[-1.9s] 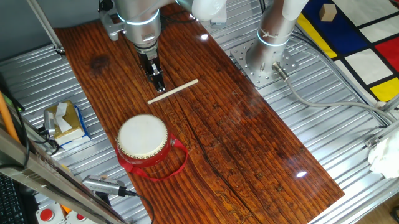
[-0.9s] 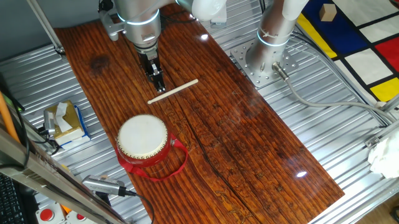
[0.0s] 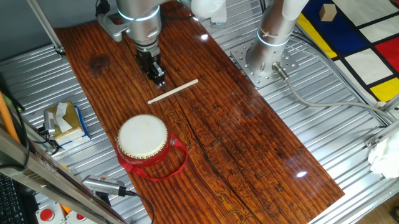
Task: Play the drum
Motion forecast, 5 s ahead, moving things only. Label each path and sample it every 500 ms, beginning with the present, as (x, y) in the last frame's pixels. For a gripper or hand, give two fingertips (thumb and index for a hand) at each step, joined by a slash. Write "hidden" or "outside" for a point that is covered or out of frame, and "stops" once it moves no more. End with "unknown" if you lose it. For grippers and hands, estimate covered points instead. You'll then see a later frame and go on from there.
gripper: (159, 87)/(149, 77) (154, 83)/(153, 82) (155, 83)/(155, 83) (157, 85)/(157, 85) (159, 88)/(159, 87) (162, 88)/(158, 83) (161, 88)/(158, 83) (161, 88)/(158, 83) (161, 88)/(158, 83) (163, 85)/(160, 82) (161, 80)/(161, 79)

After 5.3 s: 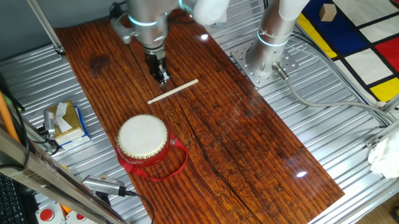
gripper: (160, 84)/(160, 84) (164, 89)/(161, 86) (168, 90)/(163, 84) stops

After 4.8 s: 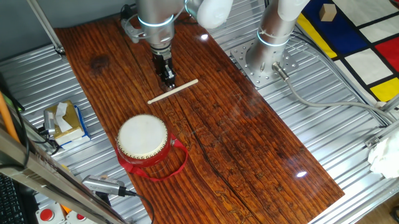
gripper: (168, 88)/(163, 82) (169, 90)/(164, 83) (171, 91)/(166, 85) (172, 90)/(167, 84) (172, 90)/(167, 84) (170, 89)/(168, 86) (170, 89)/(168, 86) (170, 89)/(168, 86) (170, 89)/(168, 86) (179, 87)/(177, 84) (181, 88)/(179, 85)

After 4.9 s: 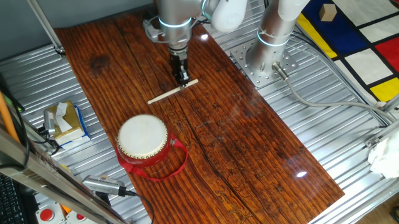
wooden drumstick: (173, 91) (174, 92) (174, 92) (173, 92) (172, 90) (172, 88) (172, 88) (171, 86) (170, 84) (169, 84) (161, 87)
gripper: (181, 88)/(179, 85) (182, 89)/(180, 86) (182, 90)/(180, 86) (182, 89)/(181, 87) (181, 88)/(179, 86) (181, 85)/(180, 83) (181, 84)/(179, 82) (180, 82)/(178, 80) (179, 80)/(177, 78) (178, 79)/(176, 77) (170, 82)/(168, 80)

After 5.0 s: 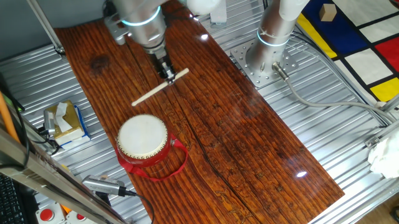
wooden drumstick: (161, 87) (157, 101) (157, 110) (156, 113) (157, 111) (158, 111) (158, 112) (156, 115) (156, 113) (155, 109) (148, 102)
gripper: (170, 82)/(168, 80) (167, 96)/(166, 93) (167, 106)/(165, 103) (167, 109)/(165, 107) (167, 108)/(166, 105) (168, 106)/(167, 104) (167, 108)/(166, 106) (165, 112)/(164, 110) (168, 107)/(166, 105) (166, 103)/(164, 101) (154, 87)/(152, 85)

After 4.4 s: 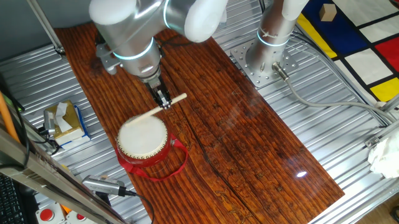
wooden drumstick: (156, 110) (149, 103) (143, 96) (137, 89) (138, 88) (141, 90) (145, 94) (147, 99) (147, 101) stops
human hand: outside outside outside outside outside outside (160, 182)/(167, 163) (142, 156)/(148, 142) (151, 165)/(157, 151) (161, 179)/(169, 163) outside
gripper: (166, 106)/(165, 103) (156, 90)/(155, 87) (148, 85)/(147, 83) (146, 85)/(144, 83) (147, 83)/(146, 81) (150, 83)/(148, 82) (156, 89)/(154, 87) (156, 96)/(154, 94) (156, 98)/(155, 96) stops

